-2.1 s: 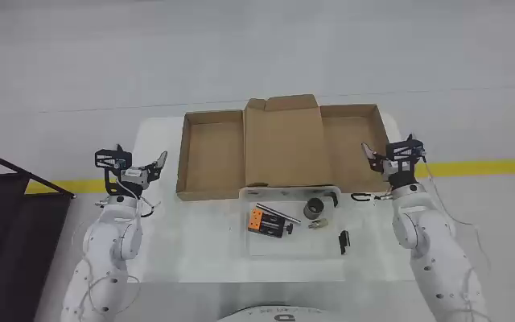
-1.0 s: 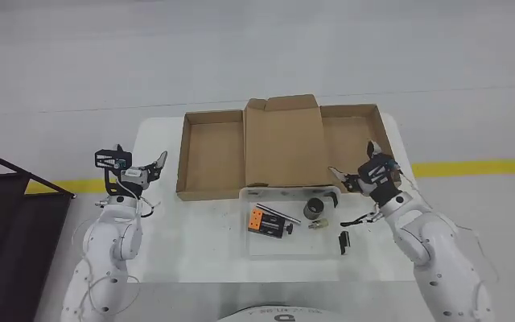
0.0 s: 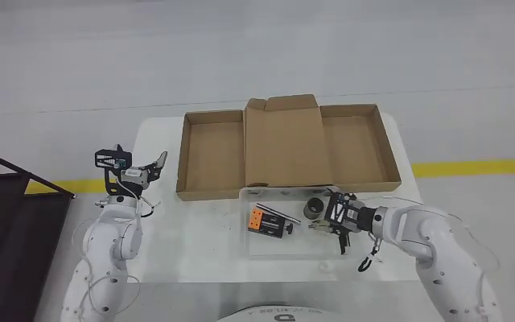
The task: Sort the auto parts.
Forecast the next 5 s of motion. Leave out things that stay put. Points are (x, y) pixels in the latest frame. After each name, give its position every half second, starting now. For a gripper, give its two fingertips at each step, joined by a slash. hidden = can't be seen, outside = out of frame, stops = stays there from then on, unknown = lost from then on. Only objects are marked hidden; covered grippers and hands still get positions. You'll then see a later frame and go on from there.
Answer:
dark metal cylindrical sleeve: (314, 208) (314, 208) (314, 208) hidden hidden hidden (346, 160) (350, 152) stops
small brass fitting: (319, 224) (319, 224) hidden hidden hidden hidden (326, 234) stops
right gripper: (312, 227)/(326, 192) (308, 226)/(319, 193) (304, 227)/(314, 196) (305, 223)/(312, 200) (309, 215)/(315, 197) (328, 187)/(337, 170) (343, 162)/(354, 146) (343, 148)/(351, 139) (341, 152)/(350, 142) (335, 172)/(352, 146) (326, 195)/(345, 160)

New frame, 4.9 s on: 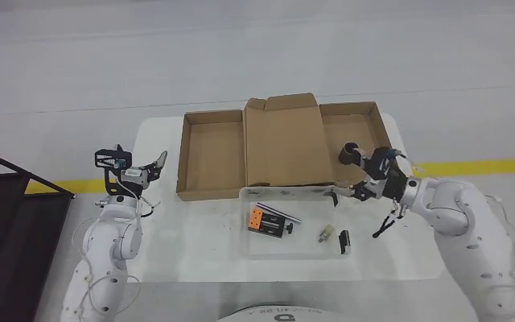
black and orange vise: (269, 223) (269, 223) (269, 223) (269, 223) (269, 223) (274, 229) (284, 223) (290, 219) (295, 215) (297, 214) (293, 204)
left gripper: (118, 144)/(167, 151) (118, 144)/(167, 151) (118, 144)/(167, 151) (118, 144)/(167, 151) (118, 144)/(167, 151) (118, 144)/(167, 151) (118, 144)/(167, 151) (118, 144)/(167, 151) (118, 144)/(167, 151) (118, 144)/(167, 151) (176, 162)/(212, 187)
right gripper: (331, 189)/(354, 150) (305, 221)/(308, 200) (293, 226)/(295, 204) (284, 230)/(286, 213) (282, 232)/(284, 218) (287, 232)/(289, 221) (293, 220)/(295, 207) (298, 215)/(299, 201) (302, 211)/(303, 197) (304, 209)/(305, 195) (306, 197)/(307, 183)

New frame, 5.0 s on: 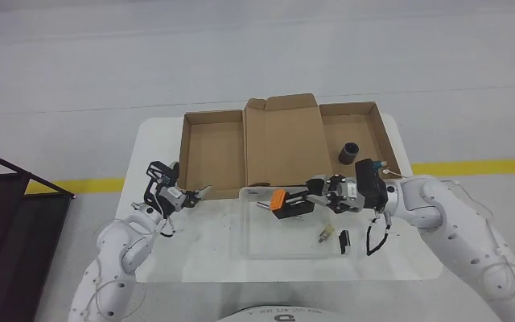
black and orange vise: (293, 204) (291, 199) (295, 190) (291, 193) (287, 196) (282, 202) (278, 206) (262, 193) (238, 170) (213, 147) (208, 137)
left gripper: (176, 162)/(212, 187) (188, 167)/(215, 198) (223, 182)/(244, 224) (233, 185)/(257, 225) (243, 188)/(270, 226) (250, 182)/(266, 215) (256, 179)/(263, 208) (246, 169)/(251, 194) (224, 153)/(232, 173) (203, 136)/(212, 152) (201, 131)/(210, 142)
right gripper: (306, 197)/(307, 183) (307, 192)/(308, 177) (314, 182)/(315, 168) (309, 183)/(309, 169) (304, 184)/(304, 171) (300, 188)/(299, 174) (296, 191)/(295, 177) (298, 194)/(295, 175) (303, 198)/(297, 169) (308, 201)/(299, 163) (310, 203)/(300, 161)

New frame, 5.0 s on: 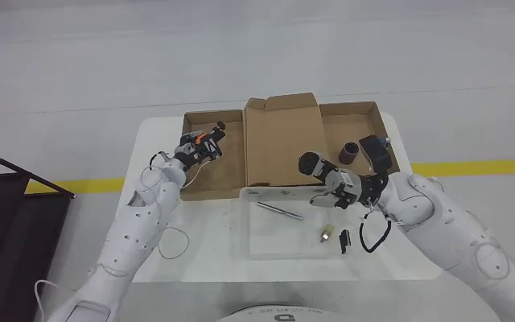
black and orange vise: (208, 137) (217, 138) (220, 138) (224, 148) stops
left gripper: (201, 131)/(210, 142) (211, 126)/(217, 142) (209, 118)/(229, 140) (205, 135)/(230, 168) (205, 145)/(230, 180) stops
right gripper: (310, 203)/(300, 161) (310, 203)/(300, 161) (310, 203)/(300, 161) (308, 204)/(299, 162) (294, 220)/(290, 176) (277, 235)/(281, 196) (275, 231)/(281, 198) (279, 238)/(286, 198) (287, 234)/(294, 200) (295, 231)/(303, 201) (304, 230)/(311, 204)

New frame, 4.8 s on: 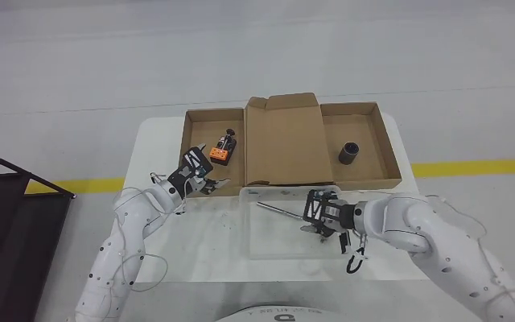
small brass fitting: (327, 233) (327, 233) (327, 233) (327, 233) hidden hidden hidden (326, 207) (349, 178) (348, 156) (346, 140)
right gripper: (300, 229)/(308, 201) (309, 233)/(315, 208) (315, 237)/(319, 212) (318, 239)/(320, 210) (320, 239)/(322, 216) (322, 238)/(325, 224) (316, 231)/(319, 219) (323, 214)/(327, 199) (344, 184)/(351, 165) (343, 158)/(352, 145) (341, 139)/(351, 129)

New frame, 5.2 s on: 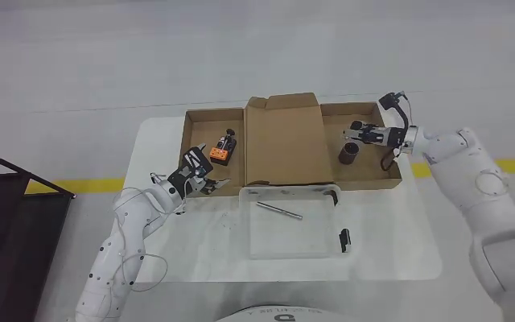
small brass fitting: (347, 134) (343, 141) (339, 147) (336, 152) stops
left gripper: (205, 145)/(230, 180) (212, 147)/(234, 183) (218, 149)/(237, 187) (243, 159)/(258, 199) (278, 187)/(283, 233) (288, 199)/(293, 228) (286, 202)/(291, 223) (285, 203)/(290, 220) (286, 205)/(290, 218) (288, 207)/(290, 216) (289, 204)/(291, 213)
right gripper: (343, 134)/(352, 124) (347, 134)/(357, 122) (350, 134)/(361, 121) (360, 136)/(371, 121) stops

